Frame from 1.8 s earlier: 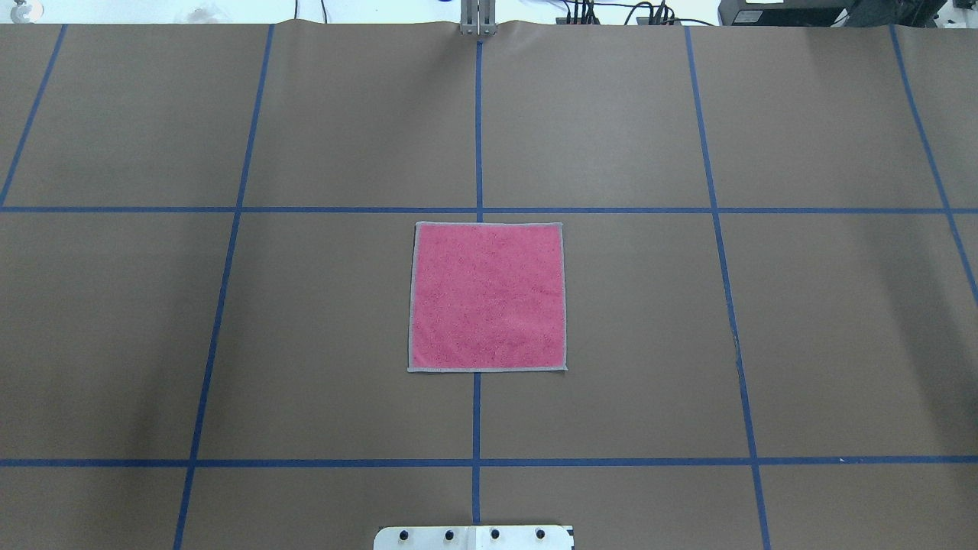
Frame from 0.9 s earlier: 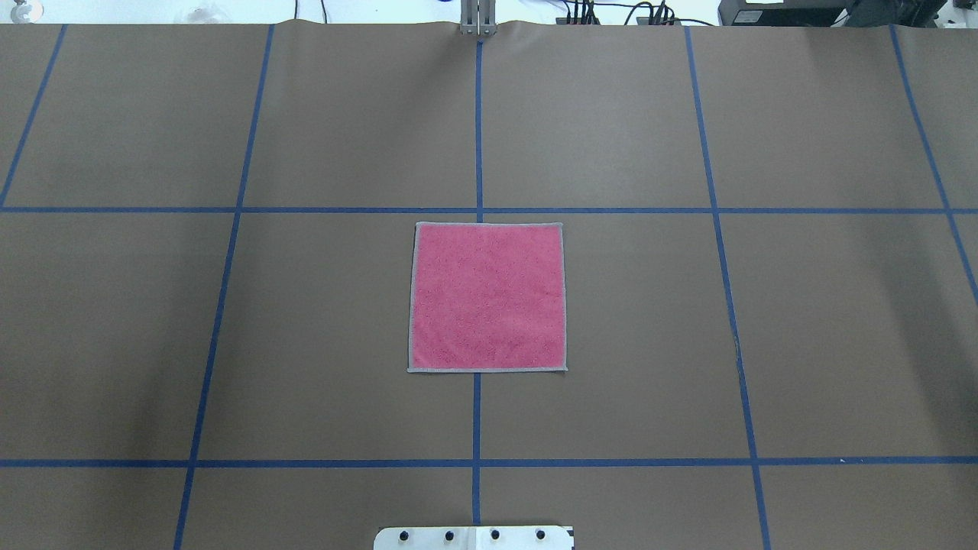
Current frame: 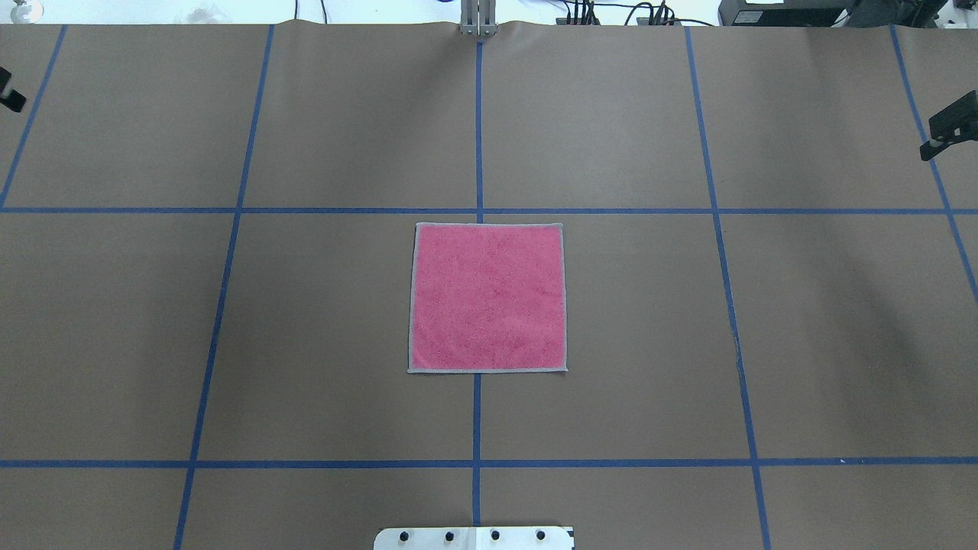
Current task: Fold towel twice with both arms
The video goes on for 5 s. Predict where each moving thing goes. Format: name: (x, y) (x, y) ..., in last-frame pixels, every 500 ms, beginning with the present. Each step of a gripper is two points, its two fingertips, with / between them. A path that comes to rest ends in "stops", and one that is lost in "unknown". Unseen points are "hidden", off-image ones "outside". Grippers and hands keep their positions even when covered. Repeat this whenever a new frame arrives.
robot's left gripper: outside/(16, 108) (160, 156)/(210, 155) (299, 218)/(353, 203) (386, 306)/(441, 291) (399, 334)/(452, 320) (402, 345)/(450, 333) (406, 345)/(450, 335) (405, 346)/(449, 336) (405, 349)/(449, 339) (407, 352)/(448, 342) (409, 357)/(448, 348)
robot's right gripper: (928, 154)/outside (868, 142)/(928, 154) (786, 161)/(841, 174) (713, 191)/(766, 211) (669, 217)/(719, 238) stops

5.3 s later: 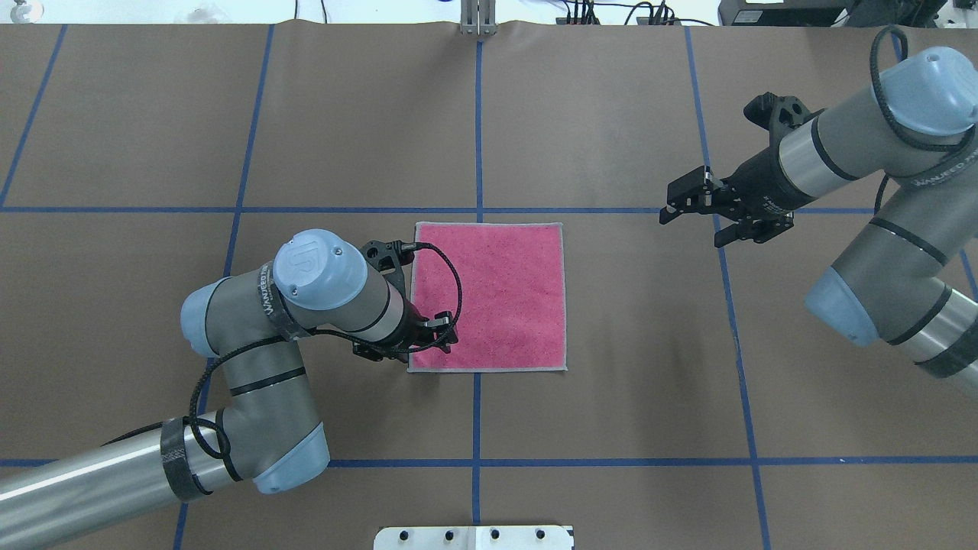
robot's left gripper: (409, 357)/(448, 349) (413, 357)/(445, 350) (427, 355)/(439, 352) (438, 352)/(439, 352) stops
robot's right gripper: (663, 219)/(713, 240) (663, 219)/(714, 240) (663, 219)/(714, 240) (646, 234)/(697, 255) (582, 270)/(633, 293) (546, 302)/(597, 325) (539, 324)/(587, 344) (539, 341)/(588, 361) (542, 352)/(586, 369) (547, 357)/(583, 370) (549, 359)/(577, 370)

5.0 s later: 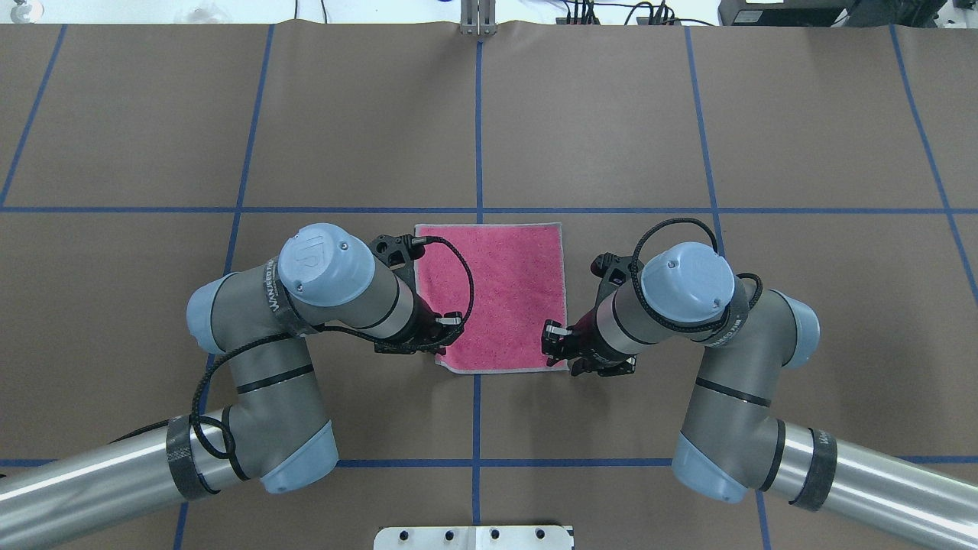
pink and grey towel: (489, 296) (489, 296) (490, 297) (490, 294) (488, 283) (487, 271) (485, 263) (483, 259) stops
robot's left gripper: (442, 350)/(443, 350) (442, 349)/(443, 349) (446, 348)/(446, 347) (449, 345)/(450, 345) (439, 312)/(439, 312) (429, 286)/(429, 286) (429, 275)/(430, 275) (420, 261)/(420, 261) (433, 255)/(434, 255) (433, 255)/(434, 255) (426, 257)/(446, 249)
robot's right gripper: (549, 359)/(576, 369) (562, 363)/(562, 363) (559, 355)/(559, 355) (559, 340)/(559, 340) (572, 296)/(572, 297) (543, 264)/(543, 264) (546, 248)/(547, 248) (551, 243)/(552, 243) (551, 242)/(551, 242) (547, 241)/(547, 242) (541, 237)/(556, 246)

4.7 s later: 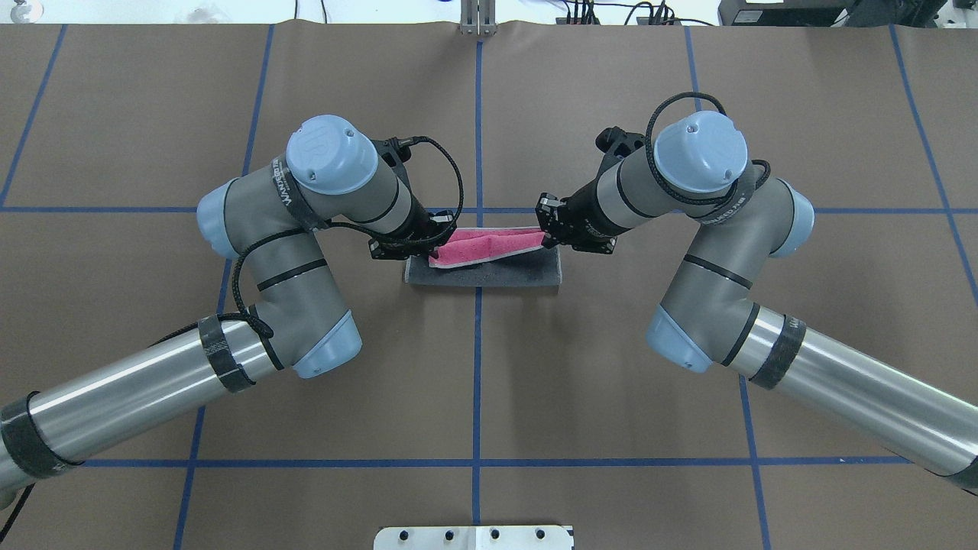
pink and grey towel: (483, 257) (483, 251) (483, 251) (483, 251) (483, 251) (483, 251) (483, 251) (483, 251) (483, 251) (484, 249) (511, 242)
robot's left gripper: (431, 256)/(436, 254) (415, 254)/(454, 240) (403, 244)/(454, 224) (394, 225)/(445, 203) (388, 218)/(438, 195) (385, 219)/(435, 196) (384, 220)/(434, 197) (382, 223)/(432, 200) (377, 226)/(426, 204) stops
robot's right gripper: (547, 242)/(548, 242) (535, 229)/(567, 248) (532, 220)/(579, 247) (534, 238)/(580, 267) (534, 253)/(575, 286) (536, 264)/(576, 295) (540, 259)/(577, 288) (540, 260)/(576, 289) (543, 266)/(565, 284) (555, 269)/(555, 270) (587, 220)/(587, 221)

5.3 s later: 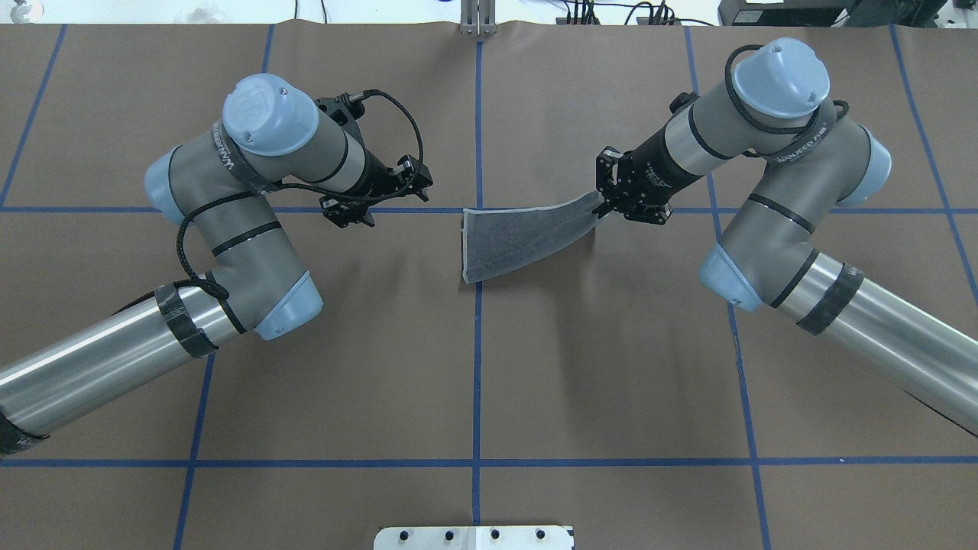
pink and grey towel: (526, 238) (499, 271) (479, 305) (472, 313) (466, 322) stops
robot's left gripper: (375, 221)/(424, 198) (373, 218)/(422, 195) (369, 211)/(418, 188) (367, 208)/(416, 184) (368, 210)/(417, 186) (368, 228)/(418, 204) (392, 305)/(443, 281) (413, 361)/(464, 336) (399, 375)/(450, 350) (400, 389)/(449, 366) (412, 396)/(450, 379)
robot's right gripper: (595, 216)/(596, 217) (533, 296)/(534, 296) (479, 333)/(479, 334) (451, 319)/(460, 327) (431, 275)/(473, 313) (454, 216)/(499, 263) (499, 166)/(542, 214) (520, 147)/(563, 194) stops

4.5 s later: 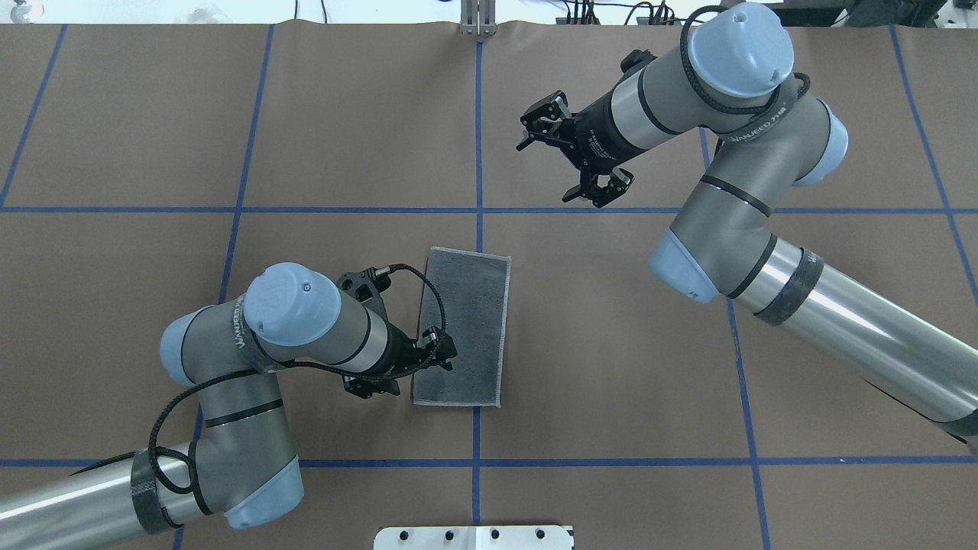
pink and grey towel: (462, 327) (462, 327) (463, 327) (462, 343) (463, 315) (451, 301) (442, 291) (437, 283) (426, 276) stops
robot's left gripper: (400, 388)/(449, 365) (411, 396)/(450, 379) (430, 392)/(441, 387) (450, 393)/(451, 393) (455, 336)/(455, 336) (445, 275)/(446, 274) (430, 264)/(430, 263) (425, 259)/(425, 259) (407, 258)/(437, 239) (398, 240)/(441, 208) (389, 215)/(431, 182)

